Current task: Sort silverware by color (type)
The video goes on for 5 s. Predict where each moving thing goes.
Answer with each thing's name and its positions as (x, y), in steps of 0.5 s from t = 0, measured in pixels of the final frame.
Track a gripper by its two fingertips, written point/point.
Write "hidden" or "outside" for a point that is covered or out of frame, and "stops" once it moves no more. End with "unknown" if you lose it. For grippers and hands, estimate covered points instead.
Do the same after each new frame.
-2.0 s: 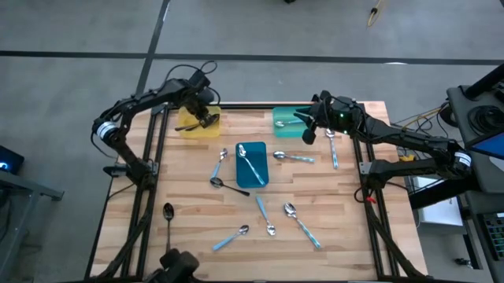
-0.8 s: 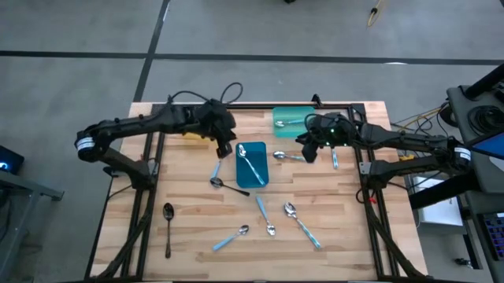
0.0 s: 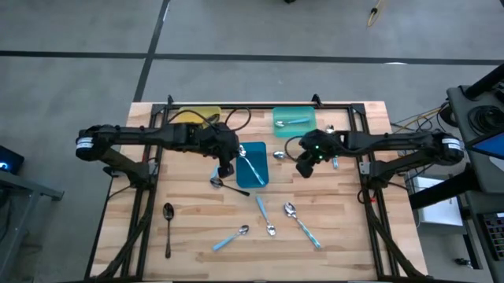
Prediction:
large spoon with patterned blue handle: (293, 156) (293, 156) (293, 156) (293, 156) (293, 157) (293, 157) (294, 157) (292, 157) (287, 162) (290, 169) (290, 176)
robot's left gripper: (238, 153)/(238, 155) (237, 154)/(238, 155) (237, 152)/(237, 153) (235, 152)/(235, 153) (235, 152)/(235, 153) (236, 152)/(236, 153) (238, 151)/(238, 152) (241, 149)/(241, 151) (249, 159)/(249, 160) (256, 170)/(256, 172) (264, 167)/(263, 171)
robot's right gripper: (296, 160)/(297, 159) (298, 164)/(299, 162) (294, 164)/(294, 162) (289, 159)/(290, 154) (290, 161)/(290, 154) (291, 161)/(291, 155) (293, 159)/(293, 159) (291, 159)/(291, 159) (283, 164)/(283, 164) (285, 170)/(285, 169) (289, 177)/(289, 176)

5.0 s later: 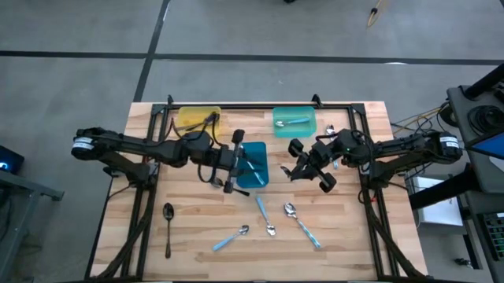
large spoon with patterned blue handle: (290, 176) (289, 175) (288, 175) (284, 175) (285, 175) (282, 165) (264, 137) (261, 133) stops
robot's left gripper: (264, 167)/(263, 171) (270, 158)/(268, 171) (274, 156)/(271, 168) (292, 166)/(286, 177) (291, 171)/(289, 174) (289, 155)/(289, 155) (269, 120)/(269, 120) (265, 115)/(265, 115) (265, 116)/(265, 116) (265, 119)/(265, 120) (251, 115)/(255, 123)
robot's right gripper: (289, 177)/(289, 176) (287, 175)/(287, 175) (287, 175)/(287, 175) (284, 175)/(284, 174) (284, 177)/(284, 176) (282, 164)/(279, 159) (273, 137)/(274, 130) (263, 141)/(266, 134) (254, 138)/(257, 133) (258, 137)/(258, 136) (258, 142)/(258, 142)

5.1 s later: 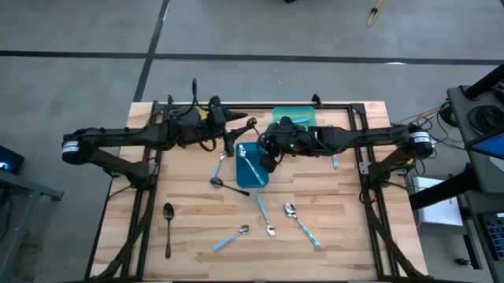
large spoon with patterned blue handle: (257, 134) (249, 140) (244, 148) (244, 153) (244, 156) (245, 159) stops
robot's left gripper: (247, 114)/(251, 124) (227, 111)/(231, 122) (210, 113)/(214, 124) (210, 117)/(213, 128) stops
robot's right gripper: (258, 143)/(258, 142) (250, 151)/(250, 151) (248, 161)/(248, 161) (250, 167)/(250, 166) (251, 169)/(251, 169) stops

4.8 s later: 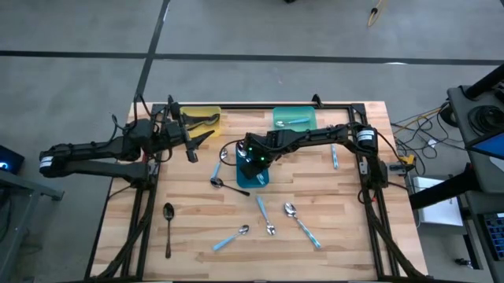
robot's left gripper: (210, 118)/(214, 129) (210, 118)/(214, 129) (210, 118)/(214, 129) (210, 118)/(214, 129) (210, 118)/(214, 129) (210, 118)/(214, 130) (213, 127)/(216, 137) (218, 136)/(221, 144) (222, 143)/(226, 151) stops
robot's right gripper: (252, 172)/(252, 171) (252, 171)/(252, 170) (252, 171)/(252, 170) (251, 171)/(252, 170) (250, 173)/(253, 171) (249, 170)/(252, 167) (250, 169)/(251, 165) (255, 171)/(256, 168) (261, 179)/(260, 175) (268, 181)/(268, 177) (277, 173)/(278, 169)

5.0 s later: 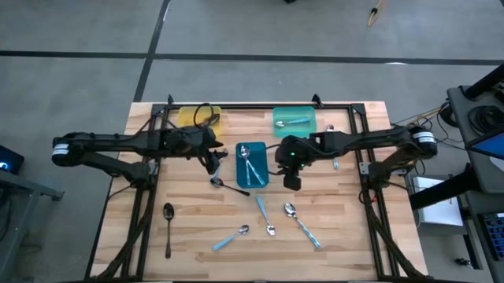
robot's left gripper: (223, 145)/(227, 153) (238, 147)/(242, 155) (249, 147)/(250, 156) (251, 159)/(248, 168) (251, 162)/(246, 170) (251, 163)/(246, 170) (250, 161)/(246, 167) (253, 160)/(248, 166) (251, 159)/(247, 166) (247, 147)/(247, 155) (234, 137)/(236, 145)
robot's right gripper: (277, 173)/(278, 169) (268, 166)/(269, 162) (274, 167)/(274, 163) (274, 167)/(274, 163) (274, 165)/(274, 161) (274, 162)/(274, 158) (273, 161)/(274, 157) (273, 160)/(273, 156) (273, 160)/(273, 156) (274, 155)/(275, 152) (275, 149)/(276, 146)

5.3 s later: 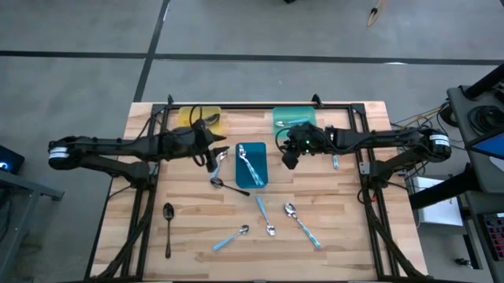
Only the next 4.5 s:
robot's left gripper: (226, 139)/(229, 146) (206, 153)/(210, 159) (209, 157)/(213, 163) (212, 158)/(215, 164) (209, 148)/(212, 155) (205, 147)/(209, 153) (208, 151)/(212, 156) (214, 158)/(218, 163) stops
robot's right gripper: (281, 146)/(283, 144) (281, 145)/(283, 142) (289, 147)/(290, 145) (291, 140)/(293, 138) (289, 95)/(289, 94) (299, 75)/(299, 75) (301, 74)/(301, 74) (291, 82)/(291, 82) (284, 90)/(284, 90) (281, 94)/(281, 94)

